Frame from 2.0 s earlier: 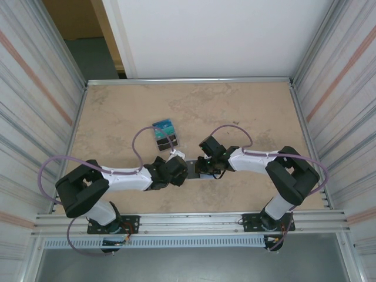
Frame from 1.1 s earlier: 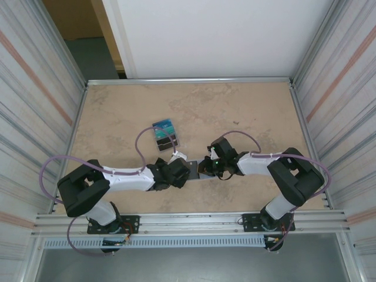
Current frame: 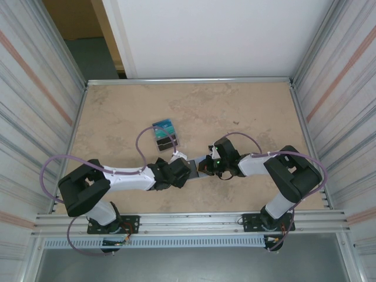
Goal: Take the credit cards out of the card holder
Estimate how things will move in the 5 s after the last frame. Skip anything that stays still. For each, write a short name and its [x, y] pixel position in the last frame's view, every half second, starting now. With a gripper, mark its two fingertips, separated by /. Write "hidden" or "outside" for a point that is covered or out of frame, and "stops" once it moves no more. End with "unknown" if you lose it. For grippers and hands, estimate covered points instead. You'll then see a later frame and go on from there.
first black credit card: [193, 169] [195, 169] [197, 169] [197, 169] [197, 169] [197, 169] [196, 169] [197, 168] [198, 166] [199, 166] [201, 165]
robot's left gripper: [164, 164]/[182, 174] [164, 163]/[182, 174] [165, 161]/[183, 171] [170, 154]/[188, 163] [168, 158]/[187, 166] stops
robot's right gripper: [197, 168]/[198, 168] [202, 168]/[202, 168] [204, 168]/[204, 168] [202, 164]/[205, 165] [204, 164]/[206, 165] [203, 165]/[205, 166] [201, 167]/[203, 168] [200, 163]/[201, 164] [202, 163]/[202, 163] [205, 162]/[205, 162] [208, 162]/[208, 162]

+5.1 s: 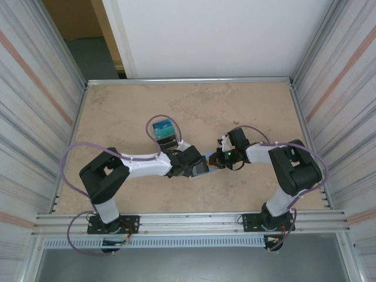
first black credit card: [201, 165] [204, 163] [205, 162] [205, 161] [205, 160] [206, 160] [206, 160] [210, 160] [214, 152] [205, 149] [190, 151]
robot's left gripper: [167, 157]/[185, 164] [168, 152]/[186, 161] [172, 148]/[190, 158] [179, 146]/[196, 158] [180, 147]/[196, 158] [180, 147]/[196, 159] [180, 147]/[196, 159] [178, 147]/[194, 159] [174, 135]/[194, 146] [161, 128]/[181, 139] [176, 137]/[185, 156]
robot's right gripper: [208, 162]/[208, 162] [210, 161]/[210, 161] [211, 160]/[211, 160] [212, 159]/[212, 159] [212, 157]/[212, 157] [208, 154]/[210, 156] [207, 157]/[207, 157] [213, 156]/[214, 156] [216, 148]/[217, 148] [208, 146]/[209, 146] [190, 148]/[191, 148]

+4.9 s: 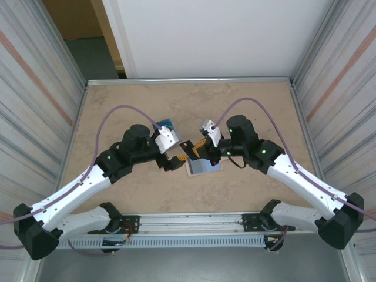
first black credit card: [190, 150] [187, 155] [182, 152] [179, 150] [179, 148] [179, 147] [180, 147] [181, 149] [183, 148] [184, 147] [187, 150]
robot's left gripper: [174, 136]/[185, 155] [182, 153]/[183, 156] [181, 153]/[181, 154] [174, 152]/[174, 153] [176, 150]/[176, 150] [176, 148]/[177, 149] [177, 148]/[177, 149] [179, 151]/[179, 152] [180, 151]/[180, 152] [180, 149]/[180, 152] [176, 131]/[181, 147]
robot's right gripper: [193, 147]/[193, 146] [188, 151]/[188, 150] [189, 152]/[194, 143] [193, 149]/[199, 140] [188, 145]/[191, 138] [191, 147]/[193, 140] [192, 150]/[193, 143] [194, 154]/[196, 146] [188, 152]/[190, 146] [184, 151]/[184, 151] [188, 154]/[188, 153]

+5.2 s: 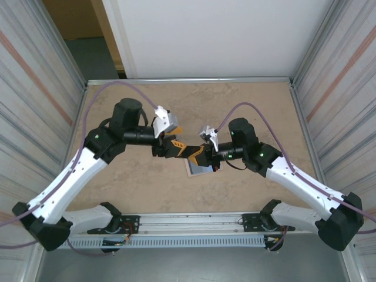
first black credit card: [188, 152] [189, 153] [184, 148] [169, 130] [168, 133] [167, 137] stops
robot's left gripper: [181, 132]/[185, 146] [190, 149]/[190, 152] [185, 145]/[185, 146] [169, 129]/[169, 130] [168, 131]/[168, 132] [169, 135]/[169, 135] [168, 136]/[169, 138] [168, 133]/[170, 137] [149, 122]/[165, 136] [131, 132]/[152, 138] [130, 134]/[152, 138]
robot's right gripper: [189, 156]/[189, 155] [190, 157]/[190, 157] [192, 157]/[196, 147] [197, 151]/[210, 137] [203, 140]/[222, 132] [205, 140]/[223, 132] [205, 140]/[223, 132] [204, 141]/[223, 134] [201, 156]/[210, 154] [192, 162]/[199, 160] [190, 166]/[199, 164]

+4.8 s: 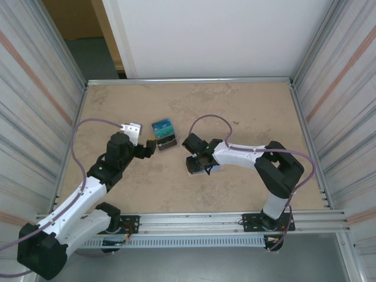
card holder with blue sleeves: [203, 164] [201, 165] [199, 166] stops
robot's left gripper: [130, 133]/[152, 138] [131, 134]/[152, 139] [135, 135]/[156, 141] [146, 137]/[167, 145] [151, 135]/[172, 144] [158, 139]/[177, 150] [161, 150]/[179, 161] [163, 154]/[181, 165] [164, 157]/[182, 167] stops
robot's right gripper: [191, 165]/[199, 163] [191, 167]/[199, 164] [194, 165]/[195, 165] [190, 165]/[191, 165] [197, 163]/[201, 162] [209, 163]/[214, 163] [210, 158]/[216, 158] [200, 157]/[205, 158] [196, 161]/[200, 162] [193, 162]/[197, 163] [193, 160]/[195, 161]

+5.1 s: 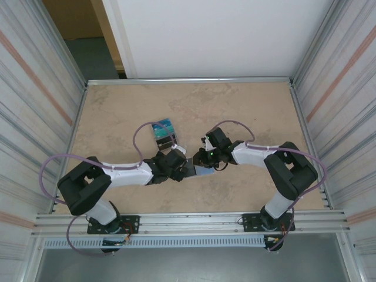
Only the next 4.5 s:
robot's left gripper: [165, 157]/[182, 168] [165, 157]/[182, 168] [165, 157]/[182, 168] [165, 157]/[182, 168] [165, 157]/[182, 168] [164, 157]/[181, 168] [163, 157]/[181, 167] [163, 157]/[181, 167] [163, 156]/[181, 167] [168, 150]/[186, 162]

